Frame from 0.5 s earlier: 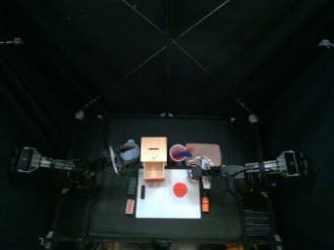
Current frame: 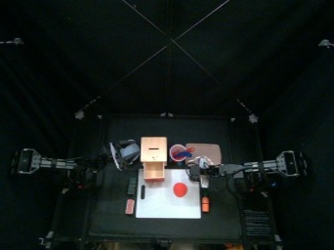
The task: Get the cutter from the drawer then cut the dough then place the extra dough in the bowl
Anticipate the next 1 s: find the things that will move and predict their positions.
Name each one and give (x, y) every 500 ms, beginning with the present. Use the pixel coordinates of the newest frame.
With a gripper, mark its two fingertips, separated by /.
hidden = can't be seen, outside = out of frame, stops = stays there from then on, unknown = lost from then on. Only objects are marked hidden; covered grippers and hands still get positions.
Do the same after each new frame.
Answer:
left gripper: (126, 168)/(121, 150) (139, 151)/(129, 135) (147, 140)/(138, 126)
right gripper: (202, 188)/(201, 170) (189, 196)/(187, 176) (178, 199)/(174, 172)

